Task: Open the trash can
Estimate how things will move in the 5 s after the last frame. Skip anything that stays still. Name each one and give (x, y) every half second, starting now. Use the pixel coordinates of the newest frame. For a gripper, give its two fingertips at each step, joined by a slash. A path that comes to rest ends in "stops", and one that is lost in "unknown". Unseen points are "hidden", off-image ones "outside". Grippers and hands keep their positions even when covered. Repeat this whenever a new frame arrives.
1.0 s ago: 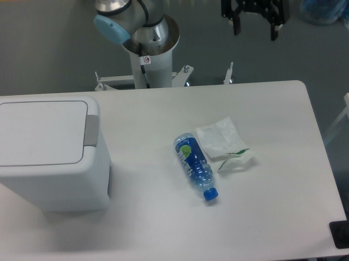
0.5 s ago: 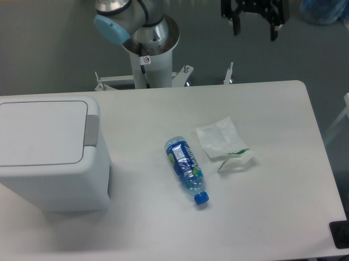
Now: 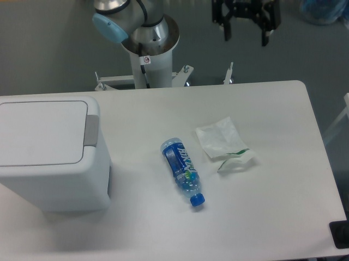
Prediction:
white trash can lid: (41, 133) (41, 133) (41, 133) (41, 133) (41, 133) (41, 133) (41, 133) (41, 133) (32, 126) (15, 114) (5, 118)
blue plastic water bottle: (182, 171) (184, 170) (192, 167) (194, 166) (191, 167) (187, 169) (185, 170) (186, 169) (191, 167) (197, 164) (194, 166)
gripper: (265, 43)/(231, 39) (225, 65)/(189, 61) (182, 94)/(143, 94) (156, 113)/(115, 109) (140, 134)/(99, 128) (140, 136)/(100, 131) (136, 138)/(97, 133) (135, 139)/(96, 133) (135, 139)/(96, 133) (135, 138)/(96, 132) (138, 135)/(97, 129)

